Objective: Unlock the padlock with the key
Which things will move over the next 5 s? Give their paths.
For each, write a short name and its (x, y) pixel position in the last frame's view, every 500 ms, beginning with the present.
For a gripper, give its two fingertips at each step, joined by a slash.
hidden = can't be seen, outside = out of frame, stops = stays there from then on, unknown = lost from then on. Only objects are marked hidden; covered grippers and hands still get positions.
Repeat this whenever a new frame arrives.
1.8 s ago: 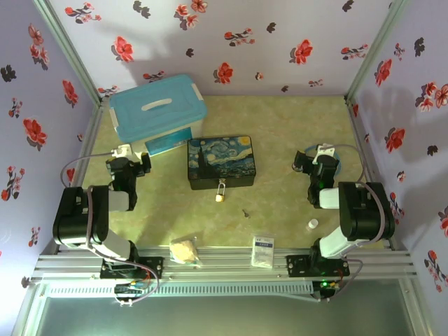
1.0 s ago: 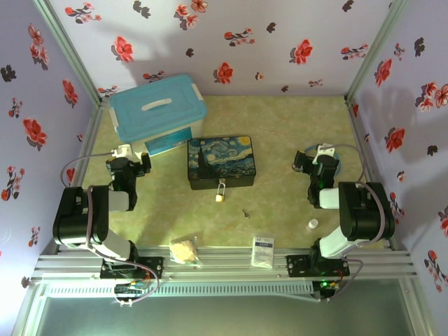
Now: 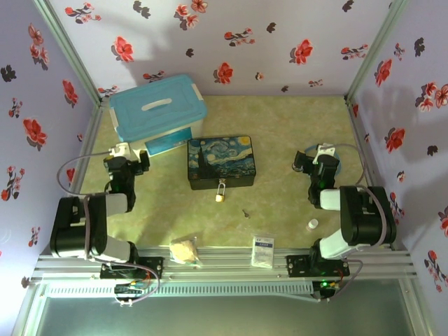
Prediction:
robot's left gripper: (116, 156)/(141, 152) (112, 148)/(135, 140) (152, 161)/(172, 154) (195, 187)/(215, 188) (203, 195)/(224, 195) (203, 198)/(224, 198) (203, 198)/(224, 198) (206, 201)/(227, 201) (208, 201)/(229, 202) (208, 202)/(229, 203) (205, 199)/(226, 199)
robot's right gripper: (303, 152)/(326, 157) (313, 139)/(335, 149) (271, 163)/(291, 168) (245, 200)/(260, 197) (243, 216)/(253, 212) (245, 217)/(253, 214) (249, 214)/(249, 214) (249, 214)/(250, 214) (251, 213)/(260, 210) (250, 212)/(259, 209) (246, 209)/(254, 206)

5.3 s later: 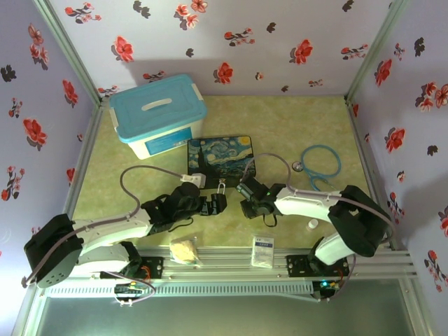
small metal key: hidden hidden hidden (239, 203) (234, 203) (232, 205) (231, 204) (226, 191) (215, 177) (213, 173) (214, 171)
robot's left gripper: (204, 199)/(225, 199) (204, 200)/(224, 199) (207, 197)/(226, 196) (212, 194)/(224, 186) (225, 195)/(236, 189) (229, 192)/(235, 189) (234, 194)/(234, 194) (221, 180)/(221, 180) (213, 166)/(213, 166) (212, 161)/(212, 161) (213, 159)/(213, 159)
robot's right gripper: (248, 209)/(254, 207) (249, 212)/(254, 210) (251, 210)/(252, 210) (245, 204)/(245, 204) (236, 206)/(236, 205) (234, 207)/(234, 207) (234, 205)/(234, 205) (228, 191)/(242, 185) (220, 176)/(222, 173) (216, 181)/(216, 177) (214, 178)/(214, 176)

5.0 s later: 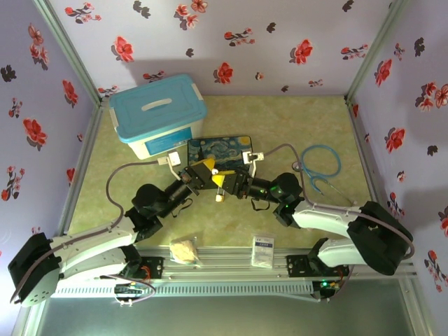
small metal key: (214, 171) (214, 170) (214, 171) (214, 172) (218, 174) (232, 180) (246, 191) (246, 193) (244, 193) (244, 197) (241, 202)
robot's left gripper: (213, 160)/(213, 160) (214, 159)/(214, 159) (214, 160)/(214, 160) (214, 161)/(214, 161) (205, 163)/(211, 164) (204, 176)/(219, 175) (209, 195)/(225, 195) (216, 193)/(227, 194) (223, 194)/(229, 195) stops
robot's right gripper: (214, 178)/(214, 176) (217, 175)/(217, 174) (217, 175)/(217, 173) (216, 174)/(216, 174) (219, 175)/(219, 175) (240, 184)/(240, 184) (249, 192)/(249, 192) (249, 193)/(249, 193) (247, 194)/(247, 194) (247, 199)/(248, 199) (244, 205)/(244, 206)

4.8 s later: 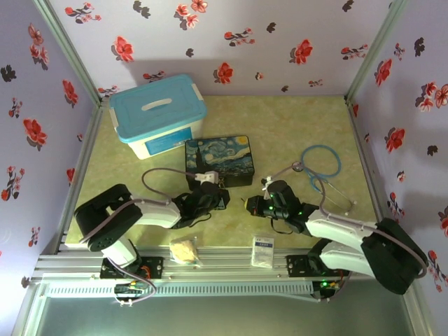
small metal key: (244, 201) (237, 203) (232, 203) (231, 201) (229, 198) (228, 196) (230, 195) (234, 193) stops
robot's left gripper: (226, 194)/(228, 193) (225, 193)/(227, 193) (224, 193)/(226, 192) (225, 192)/(226, 191) (225, 192)/(226, 191) (224, 190)/(225, 189) (223, 188)/(224, 187) (228, 186)/(229, 184) stops
robot's right gripper: (247, 203)/(247, 203) (240, 206)/(240, 206) (235, 207)/(236, 207) (232, 205)/(232, 205) (233, 201)/(233, 201) (231, 198)/(231, 198) (230, 196)/(230, 196) (236, 192)/(236, 192) (240, 193)/(240, 193) (236, 190)/(236, 190) (235, 191)/(236, 191)

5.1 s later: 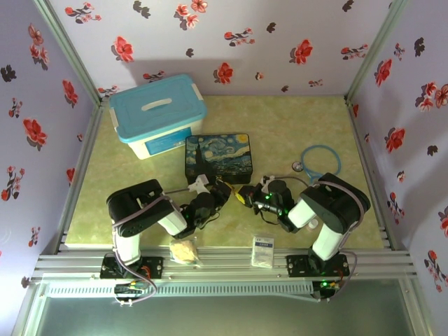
Starry Night tin box: (218, 160) (219, 160) (225, 167) (225, 167) (225, 167) (224, 167) (223, 167) (223, 167) stops
brass padlock: (225, 186) (225, 186) (231, 194) (229, 195) (227, 196) (226, 196) (227, 195) (227, 194) (225, 196) (223, 197) hidden
small metal key: (234, 192) (235, 193) (242, 203) hidden hidden hidden (237, 202) (236, 203) (234, 206) (231, 208) hidden
robot's left gripper: (230, 187)/(231, 186) (231, 188)/(232, 187) (236, 197)/(237, 196) (235, 197)/(236, 196) (235, 197)/(236, 196) (233, 197)/(234, 195) (233, 197)/(234, 195) (233, 197)/(234, 196) (231, 201)/(234, 199) (224, 202)/(225, 201) (218, 200)/(220, 199)
robot's right gripper: (235, 191)/(236, 191) (236, 192)/(237, 193) (242, 188)/(249, 189) (241, 209)/(249, 204) (239, 207)/(246, 201) (239, 204)/(241, 202) (240, 203)/(240, 203) (238, 205)/(239, 205) (236, 209)/(236, 209) (230, 207)/(238, 203) (239, 198)/(249, 195)

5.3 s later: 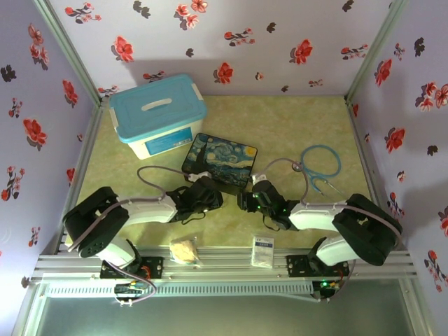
Starry Night tin box: (219, 164) (218, 163) (216, 164) (214, 165) (214, 166) (212, 166) (211, 167) (211, 167) (211, 166) (210, 164) (209, 161)
robot's left gripper: (217, 200)/(220, 199) (214, 200)/(216, 200) (210, 199)/(213, 199) (210, 201)/(214, 200) (206, 202)/(212, 201) (206, 202)/(210, 201) (199, 204)/(205, 204) (202, 205)/(210, 207) (191, 186)/(211, 185) (179, 189)/(198, 184) (182, 194)/(196, 190)
robot's right gripper: (240, 195)/(251, 194) (242, 196)/(251, 194) (241, 196)/(251, 195) (242, 196)/(250, 194) (242, 195)/(250, 193) (242, 194)/(251, 193) (242, 194)/(251, 193) (243, 195)/(251, 194) (231, 202)/(247, 198) (208, 202)/(224, 196) (220, 186)/(238, 183)

